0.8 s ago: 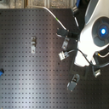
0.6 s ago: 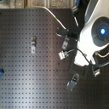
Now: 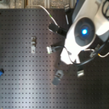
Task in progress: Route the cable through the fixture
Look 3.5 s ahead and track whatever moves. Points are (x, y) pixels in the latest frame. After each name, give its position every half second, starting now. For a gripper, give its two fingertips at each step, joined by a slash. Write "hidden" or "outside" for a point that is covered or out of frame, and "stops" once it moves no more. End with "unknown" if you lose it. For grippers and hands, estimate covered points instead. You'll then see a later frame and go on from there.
white cable with colored markers: (65, 38) (63, 38) (61, 38) (59, 37) (59, 37) (59, 36) (59, 35) (60, 35)
robot's right gripper: (70, 44)/(70, 42) (65, 44)/(65, 43) (63, 42)/(63, 41) (59, 42)/(60, 41) (60, 41)/(60, 40) (57, 41)/(58, 40) (55, 40)/(56, 39) (58, 39)/(59, 38)

